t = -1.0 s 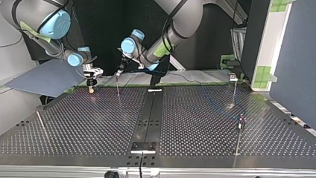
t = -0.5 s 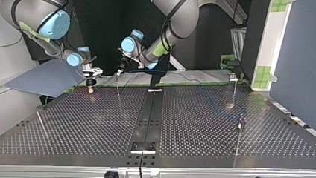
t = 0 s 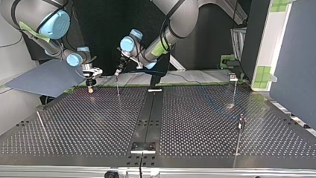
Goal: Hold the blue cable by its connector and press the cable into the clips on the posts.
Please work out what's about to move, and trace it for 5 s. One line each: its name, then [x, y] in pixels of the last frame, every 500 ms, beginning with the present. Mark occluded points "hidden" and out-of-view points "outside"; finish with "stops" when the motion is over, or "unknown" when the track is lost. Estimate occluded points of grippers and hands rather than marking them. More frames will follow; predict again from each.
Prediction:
robot's left gripper: [118, 73] [118, 72] [119, 73] [119, 73] [118, 73] [118, 76] [120, 72] [122, 72] [124, 73] [129, 69] [134, 64]

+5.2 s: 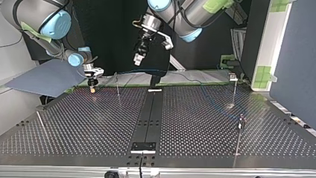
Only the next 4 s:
robot's left gripper: [137, 62] [144, 53] [149, 42] [156, 35] [158, 32] stops
robot's right gripper: [96, 90] [96, 90] [91, 93] [87, 96] stops

